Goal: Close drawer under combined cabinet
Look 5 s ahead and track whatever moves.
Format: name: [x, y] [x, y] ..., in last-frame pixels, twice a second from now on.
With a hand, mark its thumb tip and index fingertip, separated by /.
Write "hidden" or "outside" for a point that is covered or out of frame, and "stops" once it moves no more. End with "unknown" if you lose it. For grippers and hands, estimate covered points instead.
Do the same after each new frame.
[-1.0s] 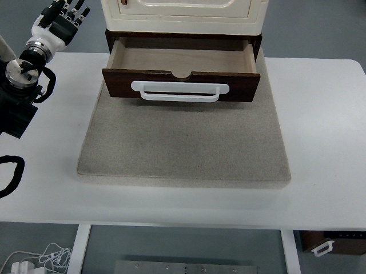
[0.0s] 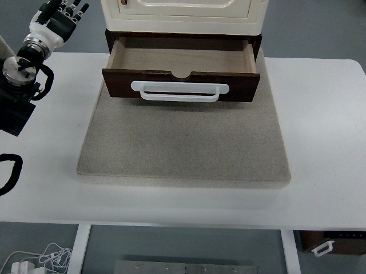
black and white robot hand: [59, 0]/[69, 0] outside outside outside outside outside outside [219, 155]/[267, 102] [191, 165]/[229, 126] [176, 152]/[207, 119] [171, 135]/[197, 102]

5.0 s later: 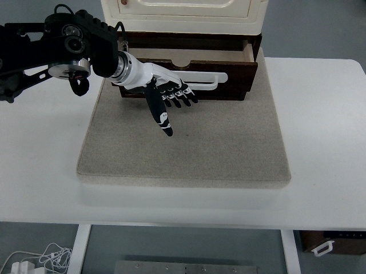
dark wooden drawer with white handle: [181, 66] [182, 59] [182, 55] stops
black and white robot hand: [171, 135]/[197, 102] [166, 116]/[188, 80] [162, 104]/[182, 69] [168, 98]/[190, 63] [183, 90]/[212, 51] [198, 38]/[232, 19] outside outside outside outside [63, 1]/[73, 0]

